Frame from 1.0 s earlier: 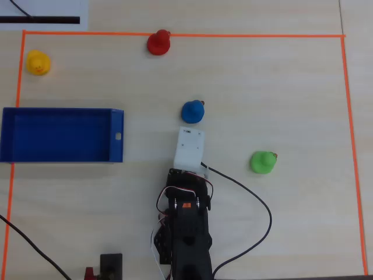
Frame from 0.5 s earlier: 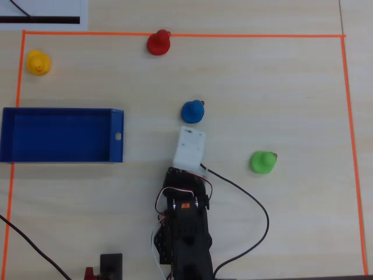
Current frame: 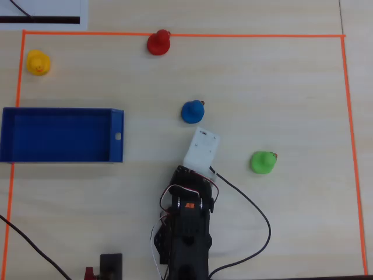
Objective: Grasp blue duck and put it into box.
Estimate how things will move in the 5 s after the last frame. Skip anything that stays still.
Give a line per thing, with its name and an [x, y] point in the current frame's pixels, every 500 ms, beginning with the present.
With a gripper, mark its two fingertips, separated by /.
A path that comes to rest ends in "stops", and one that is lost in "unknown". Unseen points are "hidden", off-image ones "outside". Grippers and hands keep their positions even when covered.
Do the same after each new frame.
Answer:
blue rubber duck: [193, 111] [193, 111] hidden hidden hidden hidden hidden [98, 141] [91, 143] hidden [96, 136]
black robot gripper: [190, 171]/[195, 173] [182, 147]/[203, 164] [180, 130]/[202, 149] [178, 114]/[200, 134] [176, 97]/[199, 118] [147, 110]/[168, 128] [118, 122]/[136, 137] [89, 135]/[104, 146] [81, 132]/[101, 145] [114, 131]/[132, 145] [191, 143]/[198, 152]

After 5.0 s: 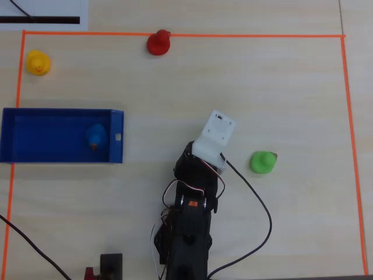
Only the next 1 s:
black robot gripper: [191, 143]/[198, 152] [192, 172]/[197, 174] [194, 173]/[198, 174]

